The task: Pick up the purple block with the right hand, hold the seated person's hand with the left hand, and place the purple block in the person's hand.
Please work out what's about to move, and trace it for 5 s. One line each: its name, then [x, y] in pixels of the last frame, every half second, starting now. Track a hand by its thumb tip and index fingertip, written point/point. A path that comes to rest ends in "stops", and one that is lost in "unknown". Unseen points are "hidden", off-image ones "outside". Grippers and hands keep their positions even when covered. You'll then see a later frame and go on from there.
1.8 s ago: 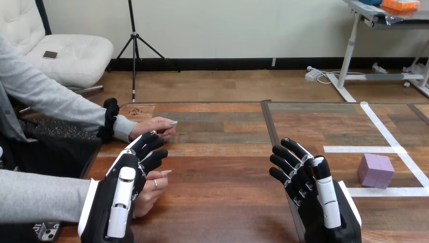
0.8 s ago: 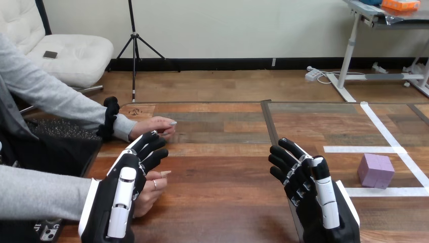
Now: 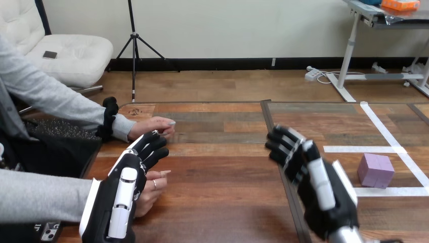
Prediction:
right robot hand: [308, 143]/[276, 129] [320, 120]/[290, 107] [346, 97]/[317, 87] [362, 83]/[337, 78] [372, 77]/[352, 75] [382, 70]/[367, 73] [400, 68]/[387, 72] [406, 75]/[399, 82] [405, 82]/[399, 98] [402, 87]/[399, 107] [398, 99]/[398, 120]

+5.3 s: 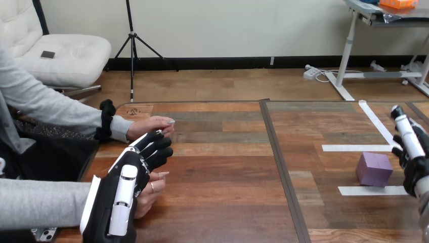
right robot hand: [395, 108]/[397, 128] [379, 128]/[393, 137] [369, 132]/[383, 137] [364, 133]/[381, 137] [355, 139]/[381, 137] [346, 151]/[377, 138] [338, 162]/[372, 138] [336, 164]/[366, 139] [338, 167]/[364, 142] [341, 172]/[363, 146] [345, 177]/[362, 150]

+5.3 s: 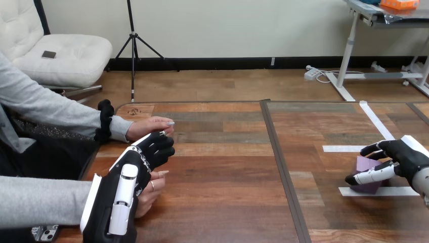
purple block: [367, 175] [367, 175] [366, 175] [366, 174] [365, 174] [364, 173] [363, 172] [361, 169] [360, 166] [357, 160] [354, 154]
left robot hand: [133, 154]/[164, 133] [133, 154]/[166, 134] [133, 153]/[167, 134] [132, 152]/[168, 135] [131, 151]/[168, 135] [127, 150]/[165, 135] [124, 150]/[163, 134] [124, 149]/[163, 134] [124, 149]/[163, 134] [123, 149]/[162, 135] [126, 151]/[159, 135]
right robot hand: [347, 180]/[361, 153] [347, 183]/[360, 154] [351, 185]/[362, 158] [354, 188]/[366, 159] [356, 189]/[369, 160] [357, 188]/[370, 160] [358, 187]/[371, 160] [356, 185]/[370, 157] [355, 182]/[369, 154] [351, 176]/[367, 150] [346, 169]/[366, 146]

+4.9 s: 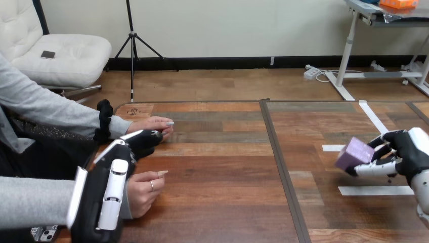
purple block: [355, 155] [352, 149] [348, 145] [343, 140] [341, 137] stops
left robot hand: [122, 148]/[161, 135] [141, 162]/[149, 134] [150, 181]/[135, 125] [146, 199]/[132, 123] [143, 206]/[136, 132] [142, 209]/[138, 141] [142, 213]/[141, 149] [139, 219]/[141, 160] [135, 224]/[137, 168] [128, 223]/[129, 167] [122, 222]/[122, 167]
right robot hand: [347, 171]/[366, 147] [344, 164]/[364, 140] [340, 160]/[359, 136] [335, 156]/[355, 130] [333, 153]/[353, 127] stops
person's right hand: [168, 172]/[164, 182] [168, 172]/[164, 182] [169, 171]/[165, 182] [169, 171]/[166, 182] [169, 171]/[165, 182] [169, 172]/[165, 182] [168, 172]/[165, 182] [169, 172]/[166, 182] [171, 173]/[167, 183] [174, 175]/[168, 185] [176, 177]/[170, 187]

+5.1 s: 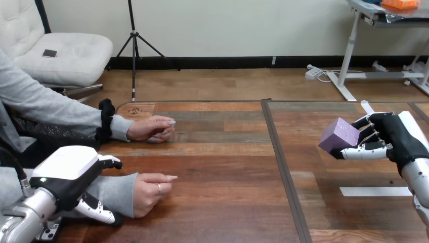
left robot hand: [121, 222]/[121, 167] [118, 221]/[119, 165] [115, 221]/[117, 165] [114, 221]/[118, 169] [114, 222]/[117, 173] [115, 222]/[115, 172] [117, 218]/[116, 172] [119, 216]/[118, 172] [122, 211]/[119, 172] [124, 206]/[117, 169] [128, 183]/[113, 147]
person's right hand: [177, 177]/[170, 187] [181, 182]/[175, 192] [182, 185]/[176, 194] [182, 186]/[176, 195] [183, 186]/[177, 195] [185, 186]/[178, 195] [187, 186]/[179, 195] [188, 186]/[180, 195] [188, 185]/[182, 194] [188, 179]/[182, 189] [185, 144]/[182, 153]

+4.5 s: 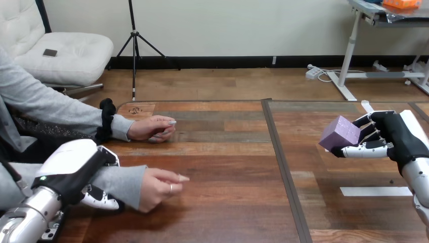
purple block: [340, 134] [338, 133] [334, 132] [328, 132] [321, 130] [314, 128] [309, 126] [307, 124] [305, 122] [303, 123] [302, 123]
left robot hand: [124, 206]/[117, 169] [128, 183]/[113, 147] [132, 166]/[112, 130] [136, 152]/[111, 118] [142, 152]/[115, 118] [148, 159]/[123, 125] [155, 169]/[133, 132] [161, 181]/[143, 142] [164, 190]/[149, 149] [165, 192]/[151, 151] [165, 194]/[152, 152]
right robot hand: [331, 151]/[351, 125] [330, 150]/[350, 123] [326, 149]/[346, 123] [320, 148]/[340, 122] [313, 147]/[333, 121] [306, 145]/[325, 119] [301, 143]/[320, 116] [299, 141]/[318, 114] [298, 140]/[316, 112] stops
person's right hand: [188, 179]/[182, 189] [185, 144]/[182, 153] [182, 116]/[180, 125] [179, 93]/[178, 103] [182, 89]/[182, 100] [190, 100]/[192, 109] [200, 111]/[205, 121] [210, 124]/[222, 140] [217, 133]/[233, 154] [220, 139]/[236, 158] [221, 142]/[237, 158]

